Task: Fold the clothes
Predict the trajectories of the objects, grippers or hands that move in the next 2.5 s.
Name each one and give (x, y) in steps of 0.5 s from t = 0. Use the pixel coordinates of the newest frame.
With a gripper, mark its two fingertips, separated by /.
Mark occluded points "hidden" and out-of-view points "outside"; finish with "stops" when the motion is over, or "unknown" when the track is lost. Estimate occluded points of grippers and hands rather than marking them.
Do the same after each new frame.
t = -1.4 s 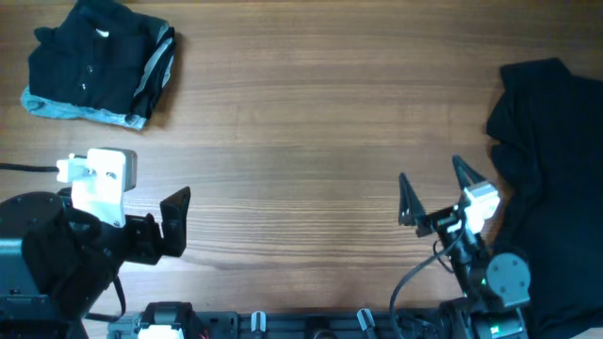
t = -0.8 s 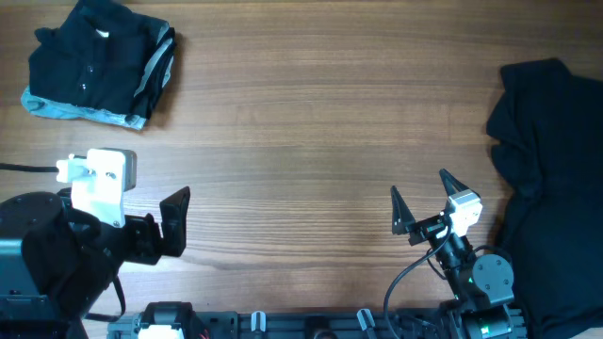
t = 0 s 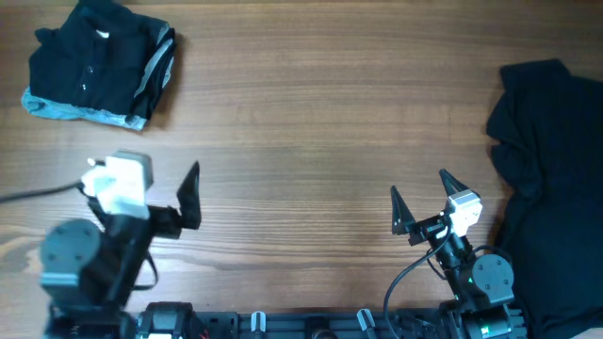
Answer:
robot's left gripper: (130, 155)/(194, 166) (154, 176)/(207, 182) (160, 178)/(210, 184) stops

